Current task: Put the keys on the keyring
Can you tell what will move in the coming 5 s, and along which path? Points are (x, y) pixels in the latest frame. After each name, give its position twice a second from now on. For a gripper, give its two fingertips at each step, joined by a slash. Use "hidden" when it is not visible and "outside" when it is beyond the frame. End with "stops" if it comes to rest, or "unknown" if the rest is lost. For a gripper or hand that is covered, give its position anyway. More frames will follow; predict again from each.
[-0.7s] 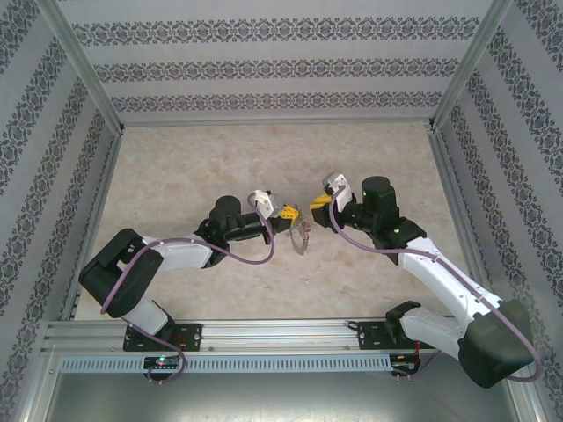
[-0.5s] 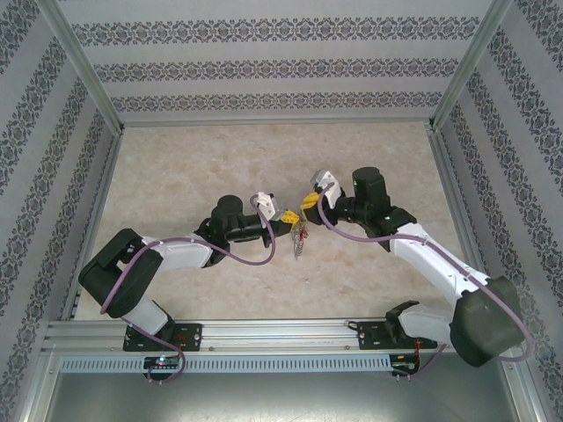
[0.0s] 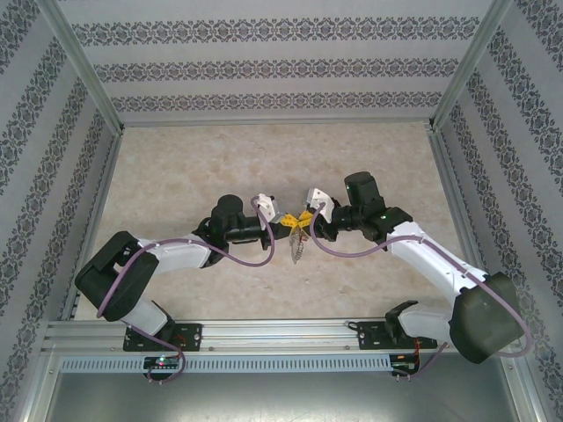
metal keyring plate with keys: (297, 240) (297, 242) (296, 243) (297, 241) (297, 238) (289, 229) (275, 220) (274, 226) (281, 236) (282, 236) (276, 238)
robot's left gripper: (298, 223)/(298, 224) (297, 226)/(297, 227) (297, 225)/(297, 226) (297, 224)/(297, 225) (275, 211)/(282, 226) (247, 207)/(259, 220) (210, 195)/(229, 202) (206, 197)/(226, 203) (206, 198)/(228, 204) (225, 206)/(244, 208) (248, 220)/(262, 217)
robot's right gripper: (299, 225)/(300, 220) (299, 226)/(301, 218) (301, 225)/(302, 218) (300, 224)/(300, 223) (305, 218)/(305, 218) (308, 220)/(308, 220) (278, 188)/(278, 188) (297, 245)/(297, 244) (311, 229)/(318, 226) (307, 222)/(317, 223) (289, 232)/(297, 234)

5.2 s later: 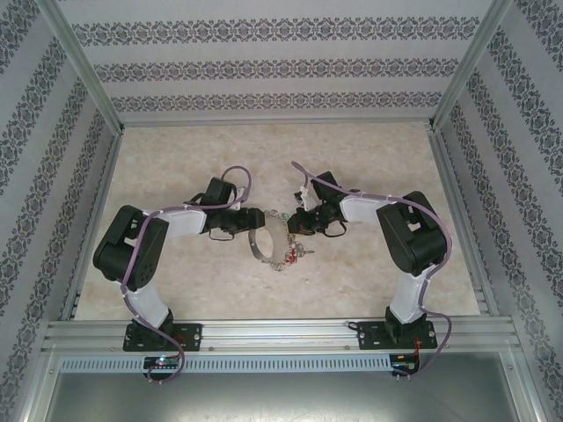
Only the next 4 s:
metal keyring plate with keys: (272, 238) (270, 238) (263, 241) (268, 229) (271, 210) (261, 223) (253, 226) stops
robot's left gripper: (251, 226)/(265, 223) (244, 225)/(260, 221) (244, 231)/(258, 226) (242, 214)/(257, 210) (224, 198)/(244, 194) (222, 200)/(242, 196) (189, 204)/(219, 198) (168, 200)/(199, 200) (172, 205)/(202, 208)
robot's right gripper: (288, 231)/(289, 232) (282, 230)/(289, 232) (276, 233)/(276, 233) (284, 217)/(284, 217) (290, 199)/(291, 199) (270, 216)/(272, 217) (307, 185)/(318, 187) (362, 192)/(382, 191) (362, 200)/(390, 199)

